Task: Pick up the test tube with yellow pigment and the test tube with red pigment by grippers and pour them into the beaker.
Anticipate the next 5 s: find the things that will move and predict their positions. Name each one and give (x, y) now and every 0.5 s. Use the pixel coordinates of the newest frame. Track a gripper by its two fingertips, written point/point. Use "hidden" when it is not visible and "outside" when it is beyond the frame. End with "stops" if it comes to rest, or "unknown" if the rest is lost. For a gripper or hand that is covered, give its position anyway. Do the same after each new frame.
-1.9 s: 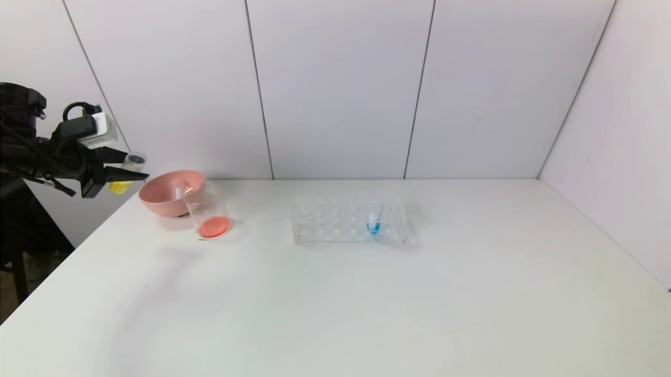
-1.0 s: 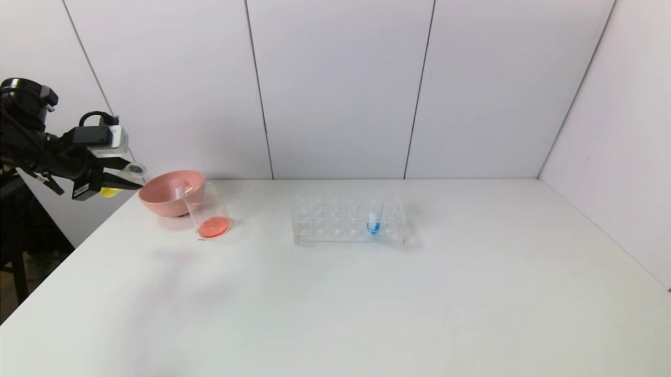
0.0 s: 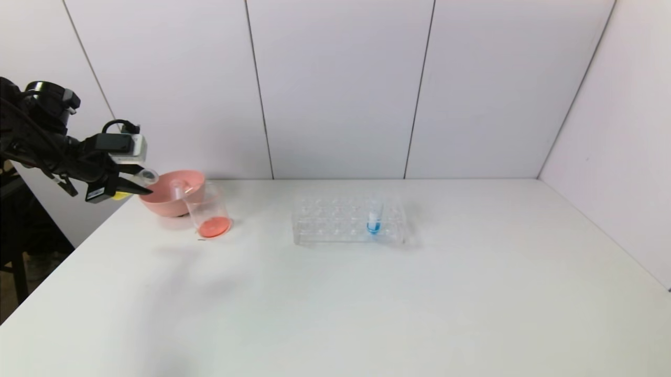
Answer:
test tube with yellow pigment: (134, 183) (139, 186) (143, 188) (145, 188) (149, 188) (153, 188) (156, 188) (155, 189) (157, 190) (160, 188) (162, 187)
robot's left gripper: (150, 179)/(149, 189) (155, 183)/(154, 193) (157, 183)/(157, 193) (159, 184)/(159, 193) (164, 184)/(163, 194) (169, 183)/(168, 193) (170, 185)/(170, 195) (170, 186)/(170, 196) (171, 185)/(170, 195) stops

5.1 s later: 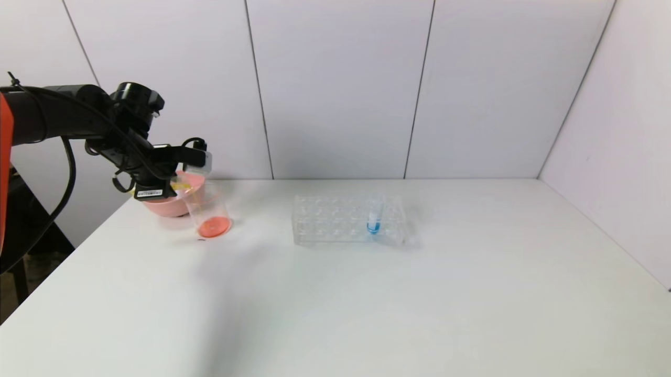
test tube with yellow pigment: (163, 186) (164, 186) (165, 186) (165, 186) (165, 185) (165, 184) (161, 181) (162, 175) (164, 167) (166, 159) (169, 149)
robot's left gripper: (175, 182)/(174, 192) (176, 181)/(175, 191) (176, 181)/(176, 190) (178, 180)/(177, 190) (178, 180)/(177, 190) (178, 180)/(177, 190) (174, 177)/(172, 187) (174, 176)/(171, 186) (174, 172)/(172, 182) (177, 156)/(180, 165) (178, 136)/(185, 143)

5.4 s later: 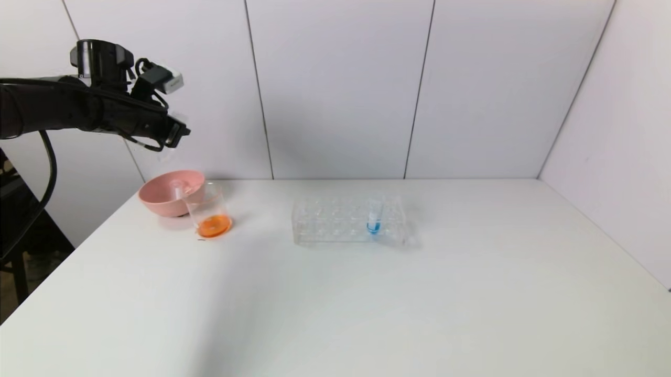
test tube with yellow pigment: (171, 140) (173, 157) (175, 171) (178, 176) (180, 179) (180, 182) stops
robot's left gripper: (176, 121)/(186, 126) (174, 127)/(183, 128) (169, 150)/(178, 150) (172, 158)/(182, 157) (174, 157)/(183, 156) (171, 157)/(186, 156) (159, 155)/(196, 153) (138, 131)/(183, 134) (72, 74)/(135, 82) outside outside

